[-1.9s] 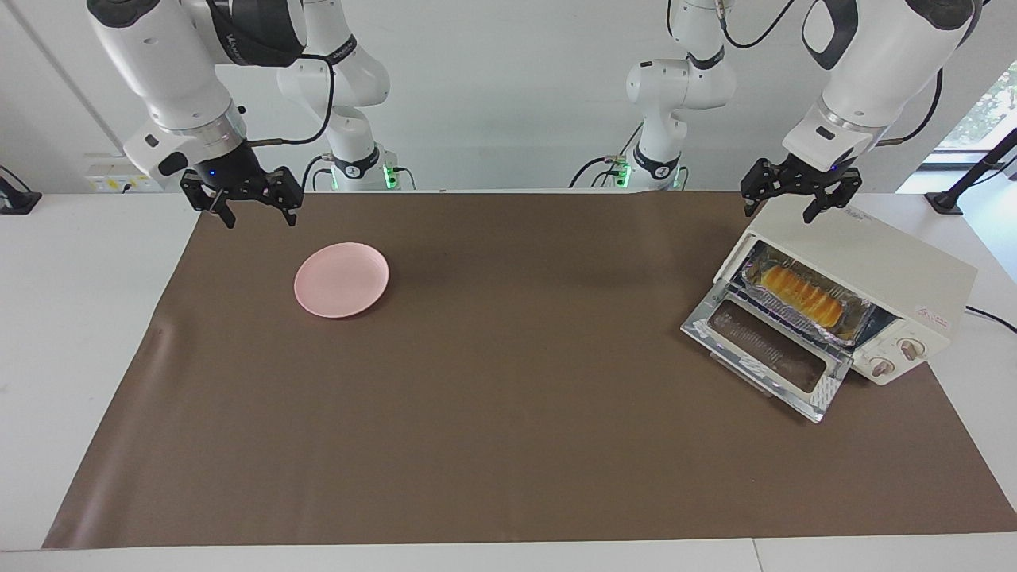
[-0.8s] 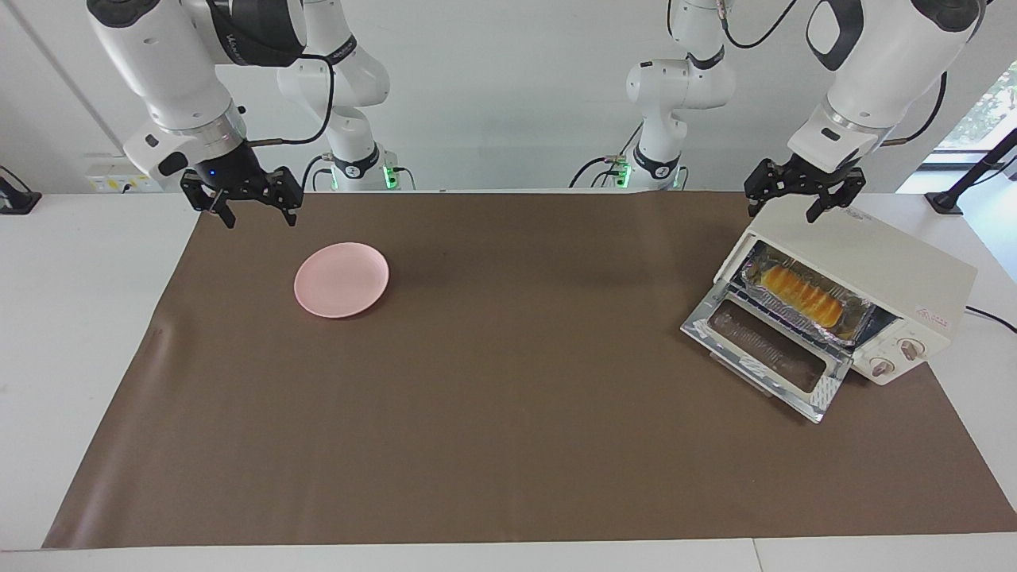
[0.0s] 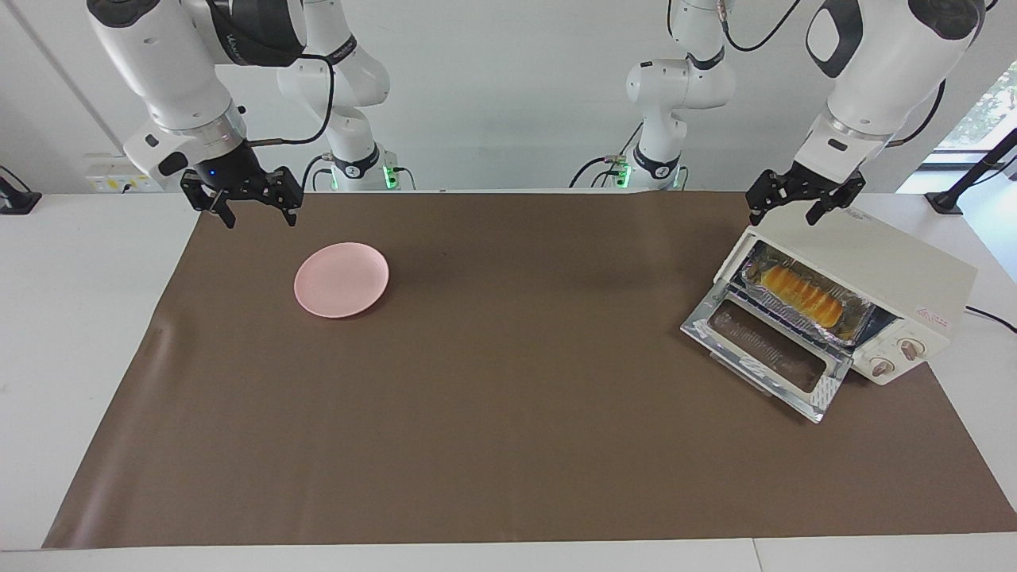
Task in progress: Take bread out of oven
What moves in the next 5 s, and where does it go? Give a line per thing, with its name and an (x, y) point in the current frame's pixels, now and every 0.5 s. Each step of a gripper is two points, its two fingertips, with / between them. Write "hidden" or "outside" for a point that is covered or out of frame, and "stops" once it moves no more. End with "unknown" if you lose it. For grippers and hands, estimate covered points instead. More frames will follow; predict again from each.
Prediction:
yellow ridged bread loaf: (801, 296) (801, 296) (801, 296) (801, 296) (801, 296) (801, 296) (801, 296) (798, 301) (797, 322) (736, 336) (634, 335)
foil tray: (803, 297) (803, 297) (803, 297) (803, 297) (803, 297) (803, 297) (803, 297) (801, 301) (800, 319) (743, 330) (644, 329)
robot's left gripper: (757, 224)/(810, 221) (756, 306)/(801, 285) (772, 344)/(803, 310) (777, 345)/(800, 308) (774, 341)/(797, 305) (771, 339)/(793, 303) (766, 339)/(786, 307) (771, 329)/(778, 318) (777, 332)/(778, 332) (703, 347)/(704, 347) (575, 318)/(576, 318)

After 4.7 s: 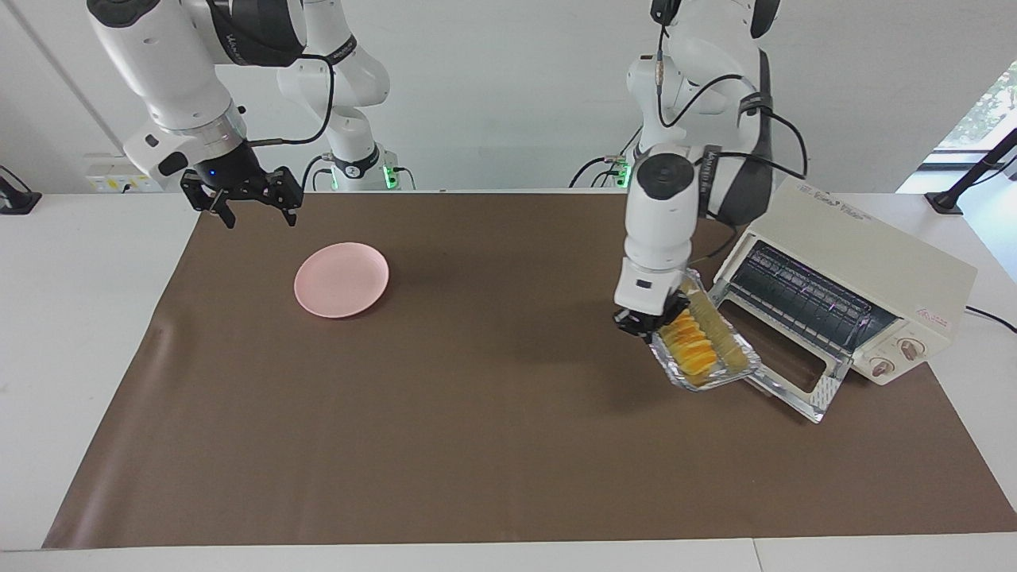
yellow ridged bread loaf: (686, 340) (595, 331) (533, 325) (520, 324) (502, 331) stops
foil tray: (698, 332) (604, 326) (540, 321) (526, 321) (508, 328) stops
robot's left gripper: (642, 339)/(643, 339) (544, 312)/(545, 312) (498, 319)/(499, 319) (491, 319)/(492, 319) (473, 326)/(474, 326) (462, 330)/(493, 330) (472, 326)/(519, 321) (618, 278)/(669, 267) (717, 221)/(769, 215) (742, 194)/(794, 193) (743, 197)/(795, 195)
robot's right gripper: (234, 224)/(291, 222) (234, 224)/(291, 222) (234, 224)/(291, 222) (232, 223)/(289, 222) (223, 223)/(280, 223) (223, 231)/(279, 230) (254, 249)/(311, 245) (347, 286)/(398, 277) (415, 311)/(461, 307) (448, 320)/(490, 319) (448, 323)/(486, 322)

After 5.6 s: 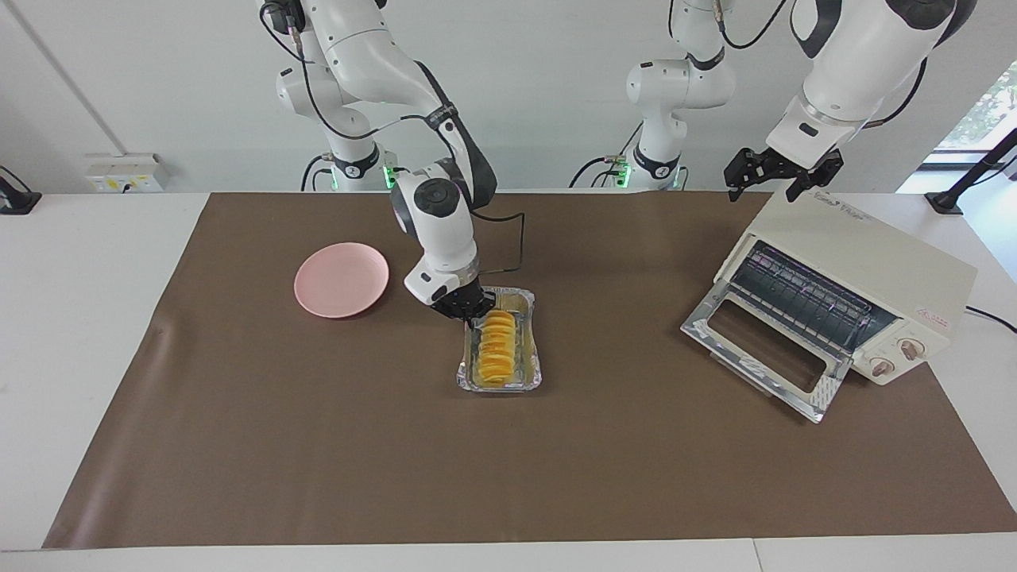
yellow ridged bread loaf: (496, 346) (430, 369) (334, 379) (324, 381) (327, 380) (327, 380) (327, 380) (328, 380) (332, 379) (327, 356) (324, 290)
foil tray: (499, 340) (428, 361) (329, 373) (316, 375) (319, 373) stops
robot's right gripper: (468, 326)/(469, 326) (395, 347)/(396, 347) (306, 356)/(307, 356) (299, 357)/(301, 356) (283, 354)/(319, 348) (288, 360)/(335, 352) (294, 365)/(340, 359) (299, 367)/(344, 363) (326, 369)/(343, 368) (325, 350)/(330, 349) (315, 266)/(319, 265)

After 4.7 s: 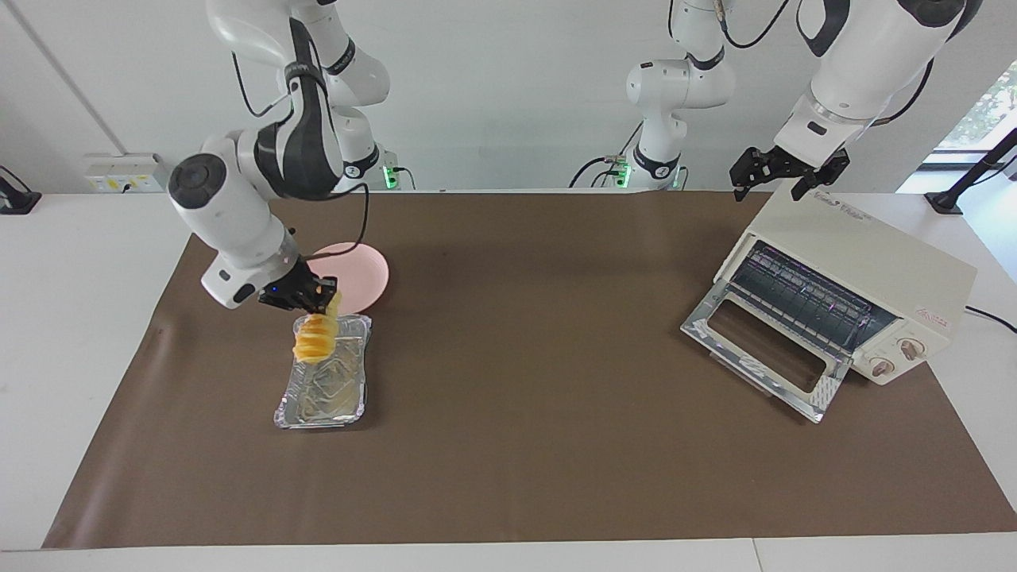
yellow ridged bread loaf: (319, 326) (328, 265) (336, 259) (339, 274) stops
robot's right gripper: (316, 310)/(320, 310) (325, 254)/(328, 253) (334, 247)/(338, 247) (338, 264)/(341, 264) (336, 273)/(348, 272) (316, 257)/(359, 252) (284, 240)/(333, 236) (234, 212)/(289, 210) (222, 211)/(279, 210) (217, 211)/(274, 211) (209, 212)/(268, 212)

